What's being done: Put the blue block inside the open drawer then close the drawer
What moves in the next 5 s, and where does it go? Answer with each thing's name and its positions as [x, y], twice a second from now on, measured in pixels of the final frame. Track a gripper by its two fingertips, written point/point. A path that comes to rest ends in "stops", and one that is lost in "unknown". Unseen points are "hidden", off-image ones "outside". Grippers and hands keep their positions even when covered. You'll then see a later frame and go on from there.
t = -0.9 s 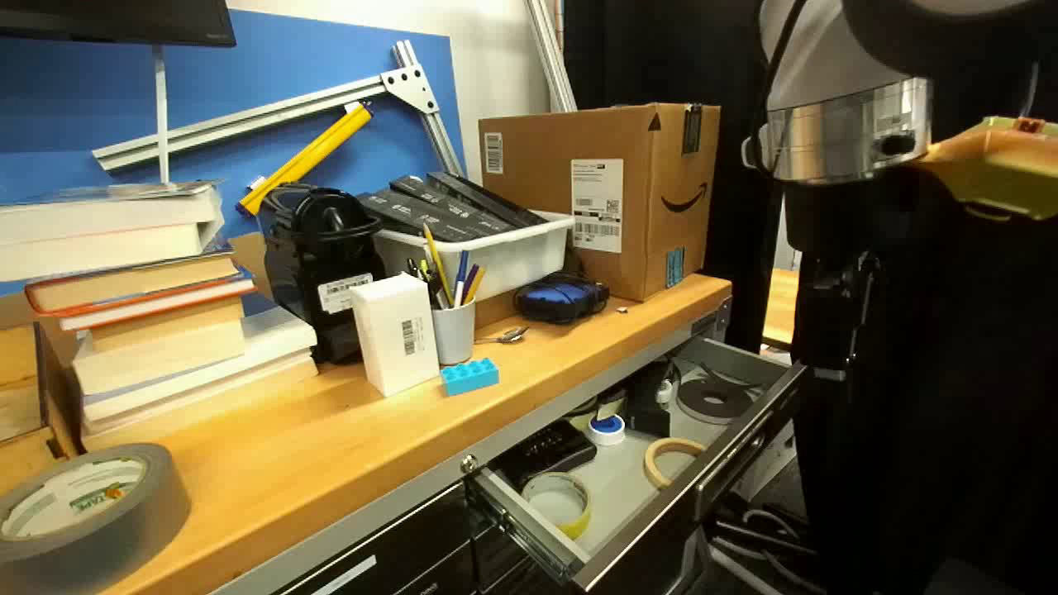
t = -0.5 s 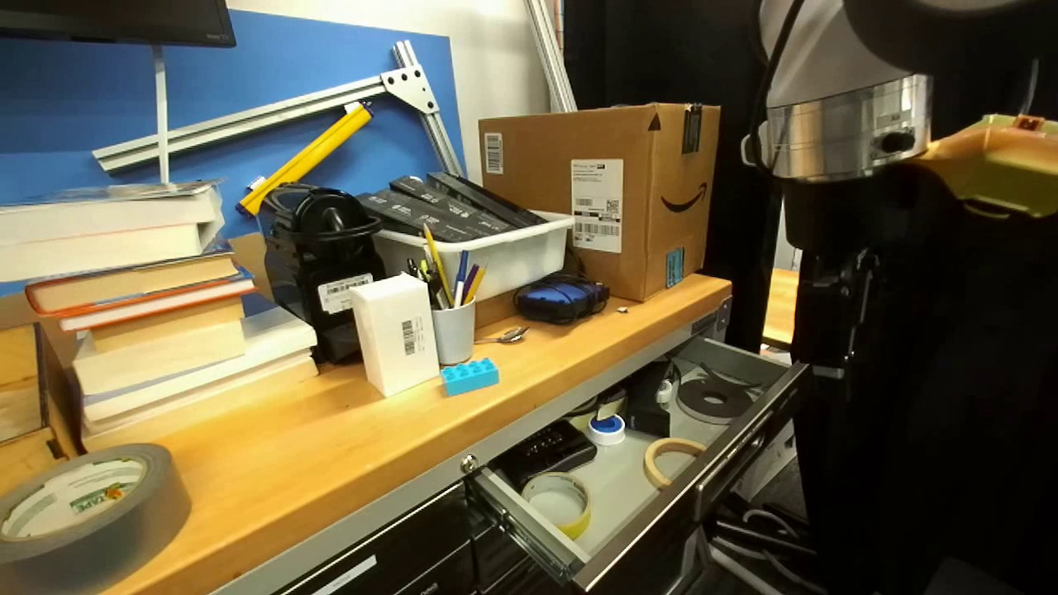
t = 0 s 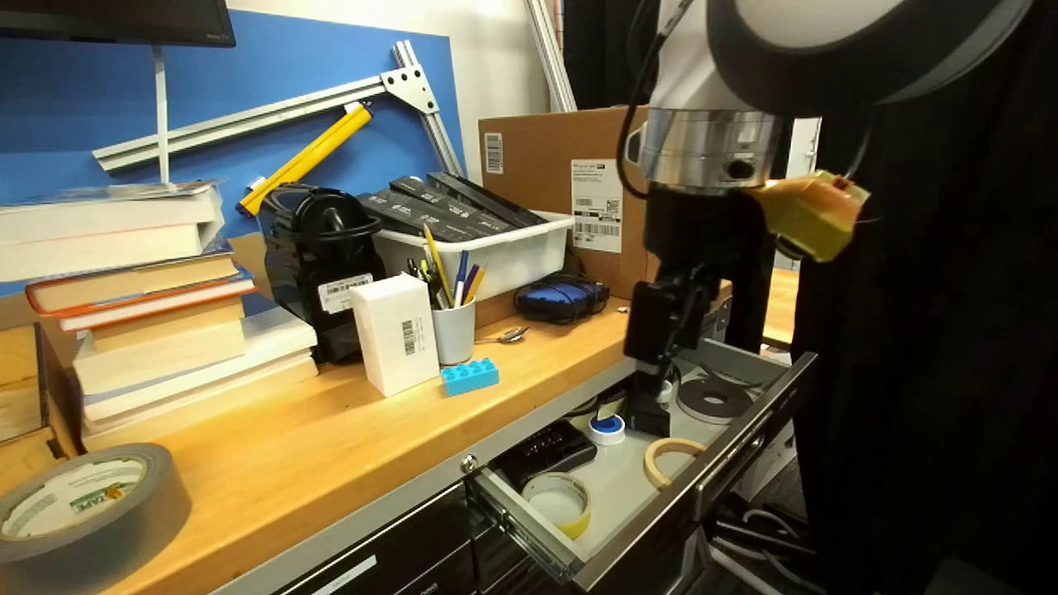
blue toy block: [469, 377] [469, 377] [469, 376] [467, 367] [474, 367] [482, 367] [522, 393] [614, 457] [657, 488] [658, 488] [634, 468]
grey metal drawer with black front: [645, 463] [645, 463] [645, 463] [645, 463] [645, 463] [645, 463] [645, 463] [645, 463] [645, 463] [645, 463] [620, 455]
gripper: [683, 346]/[648, 389] [554, 357]/[512, 396] [489, 361]/[442, 398] [487, 351]/[438, 386] [488, 348]/[438, 381] [485, 355]/[444, 382] [540, 363]/[505, 389] [655, 418]/[620, 446] [689, 427]/[647, 460] [784, 488]/[752, 527] [736, 501]/[688, 529]

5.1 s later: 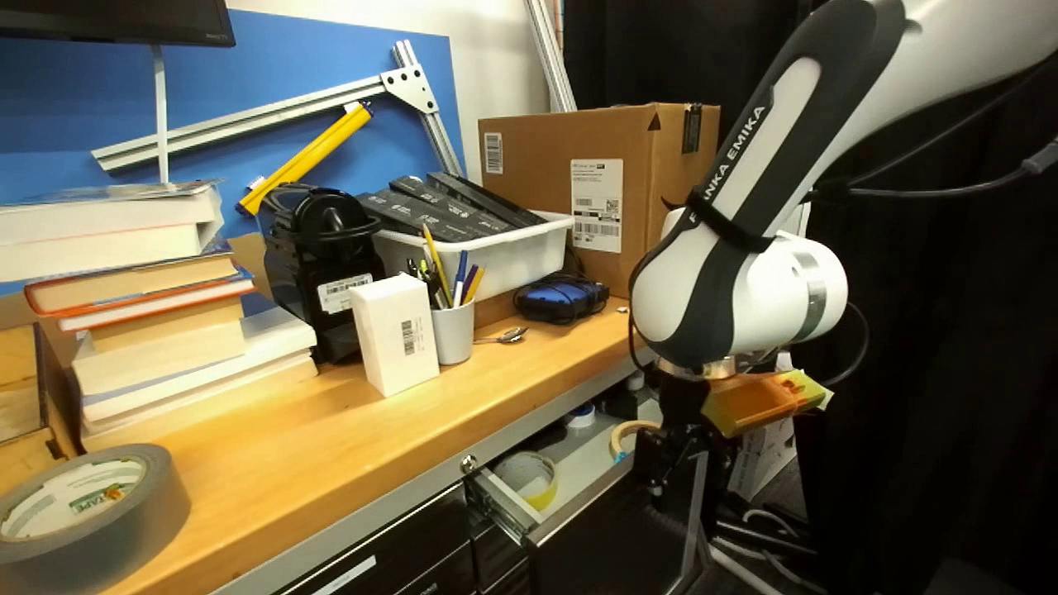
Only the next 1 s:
grey metal drawer with black front: [612, 453] [582, 438] [575, 435]
gripper: [715, 488]/[664, 512] [634, 438]/[580, 456] [625, 410]/[573, 432]

